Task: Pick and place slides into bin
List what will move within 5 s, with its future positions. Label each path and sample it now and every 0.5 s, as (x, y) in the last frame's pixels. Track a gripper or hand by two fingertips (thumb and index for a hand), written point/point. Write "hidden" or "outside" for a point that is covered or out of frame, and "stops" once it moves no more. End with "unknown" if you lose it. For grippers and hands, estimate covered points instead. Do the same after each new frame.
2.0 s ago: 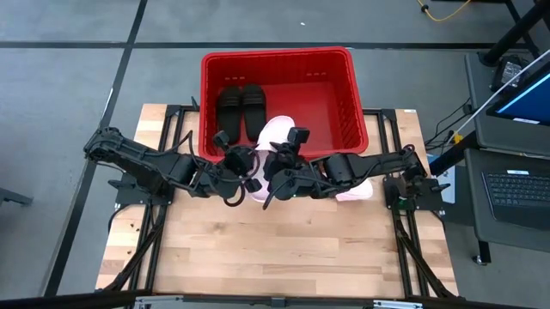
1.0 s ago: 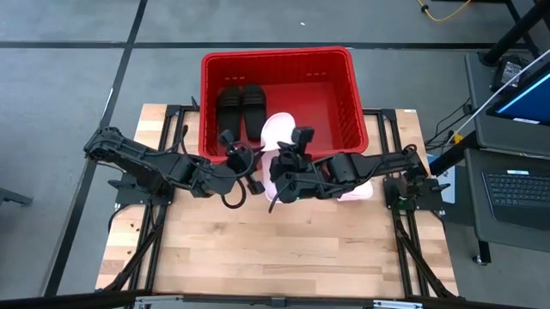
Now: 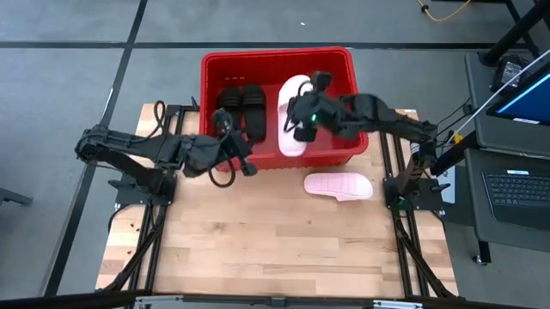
pink slide sandal: (294, 116) (295, 100) (294, 97) (291, 97) (286, 99) (283, 97) (281, 101) (282, 100) (283, 103) (282, 107) (281, 109)
hand on the right: outside outside outside (326, 277)/(332, 268) (321, 275)/(327, 266) (315, 269)/(321, 261) (308, 264)/(315, 257) (307, 259)/(313, 251) (307, 259)/(313, 251) (305, 261)/(311, 252) (303, 262)/(309, 254)
robot's left gripper: (260, 126)/(262, 131) (267, 114)/(267, 114) (276, 110)/(276, 110) (284, 101)/(284, 101) (279, 90)/(279, 90) (276, 85)/(276, 85) stops
robot's right gripper: (297, 98)/(297, 97) (298, 80)/(298, 79) (294, 80)/(294, 79) (291, 80)/(291, 79) (289, 87)/(290, 87) (285, 81)/(285, 80) (282, 89)/(282, 88) (283, 89)/(283, 88) (283, 91)/(283, 90) (283, 96)/(283, 94) (282, 100)/(282, 97)

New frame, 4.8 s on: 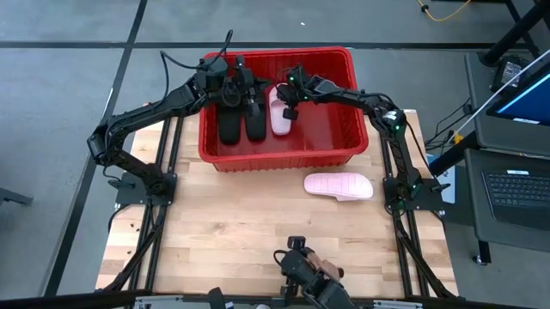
robot's left gripper: (273, 82)/(273, 82) (273, 82)/(273, 82) (273, 82)/(273, 82) (273, 83)/(273, 83) (275, 87)/(275, 88) (287, 108)/(287, 108) (297, 131)/(297, 131) (299, 135)/(299, 135) (298, 133)/(298, 133) (298, 133)/(298, 134) (287, 146)/(287, 147)
robot's right gripper: (282, 99)/(282, 97) (283, 102)/(283, 100) (279, 106)/(280, 97) (283, 102)/(285, 94) (292, 85)/(292, 84) (295, 101)/(295, 101) (315, 137)/(315, 137) (327, 168)/(327, 168) (333, 187)/(333, 187) (340, 198)/(340, 198) (333, 216)/(333, 216)

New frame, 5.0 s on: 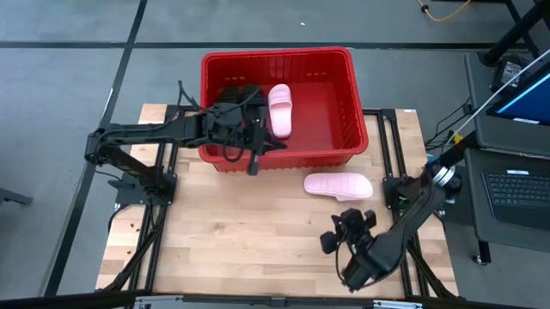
robot's right gripper: (333, 216)/(333, 216) (338, 219)/(338, 219) (339, 215)/(339, 215) (336, 212)/(336, 212) (331, 212)/(333, 212) (332, 212)/(339, 212) (336, 209)/(342, 209) (340, 210)/(346, 210) (342, 213)/(348, 212) (339, 208)/(343, 203) (343, 210)/(346, 205)

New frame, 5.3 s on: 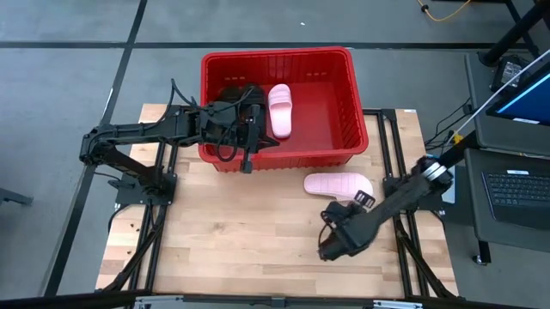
pink slide sandal: (339, 185) (339, 185) (339, 185) (339, 185) (339, 185) (339, 185) (339, 185) (339, 185) (339, 184) (339, 188) (331, 195)
robot's left gripper: (279, 144)/(279, 144) (279, 144)/(279, 144) (279, 137)/(279, 138) (278, 137)/(278, 137) (276, 139)/(276, 139) (276, 139)/(276, 139) (276, 137)/(276, 137) (276, 137)/(276, 137) (276, 137)/(276, 137) (277, 139)/(277, 139) (280, 156)/(280, 161)
robot's right gripper: (347, 216)/(351, 210) (370, 221)/(373, 215) (377, 212)/(379, 206) (368, 212)/(372, 200) (363, 212)/(366, 200) (365, 206)/(368, 194) (363, 202)/(366, 191) (363, 198)/(366, 187) (365, 193)/(366, 188) (367, 197)/(367, 195) (363, 198)/(364, 196)

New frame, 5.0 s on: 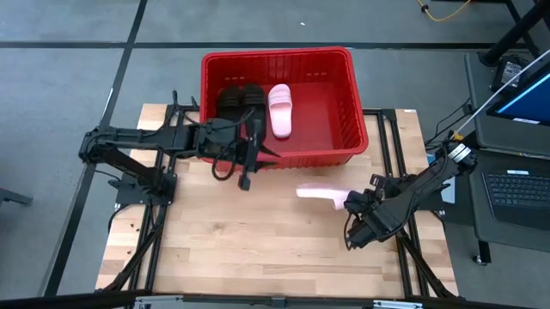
pink slide sandal: (331, 195) (313, 183) (301, 176) (298, 175) (298, 175) (295, 174) (289, 163) (280, 152) (280, 129) (284, 102) (290, 80)
robot's left gripper: (280, 156)/(280, 161) (283, 173)/(281, 181) (280, 176)/(278, 185) (280, 163)/(277, 175) (273, 157)/(271, 168) (273, 164)/(272, 168) (268, 148)/(267, 152) (256, 138)/(256, 142) (253, 116)/(254, 120) (255, 102)/(256, 105) (259, 91)/(261, 95)
robot's right gripper: (363, 198)/(364, 196) (348, 189)/(349, 186) (329, 183)/(331, 180) (326, 183)/(327, 180) (326, 183)/(327, 180) (323, 182)/(325, 179) (314, 180)/(317, 175) (310, 168)/(316, 159) (306, 157)/(313, 145) (305, 142)/(313, 130) (297, 130)/(306, 117)

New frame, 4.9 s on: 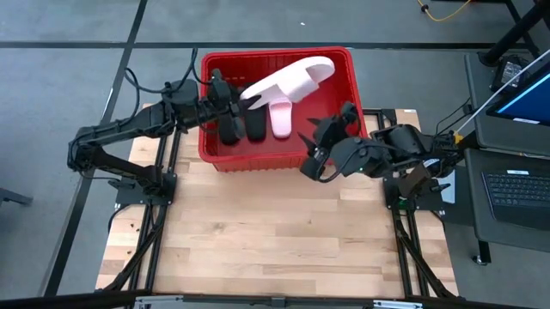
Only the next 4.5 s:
pink slide sandal: (288, 82) (297, 70) (302, 74) (305, 76) (306, 78) (305, 73) (303, 69) (302, 65) (302, 61) (301, 58)
robot's left gripper: (258, 91)/(260, 95) (269, 84)/(271, 87) (275, 90)/(277, 93) (279, 97)/(280, 100) (280, 103)/(281, 106) (282, 109)/(282, 113) (279, 100)/(280, 103) (273, 80)/(274, 82) (272, 74)/(273, 76) (276, 79)/(277, 81)
robot's right gripper: (299, 134)/(308, 121) (299, 113)/(308, 101) (304, 103)/(316, 93) (308, 97)/(322, 89) (309, 95)/(322, 86) (313, 87)/(321, 82) (313, 88)/(320, 83) (312, 83)/(319, 78) (299, 89)/(314, 77) (303, 73)/(320, 61)

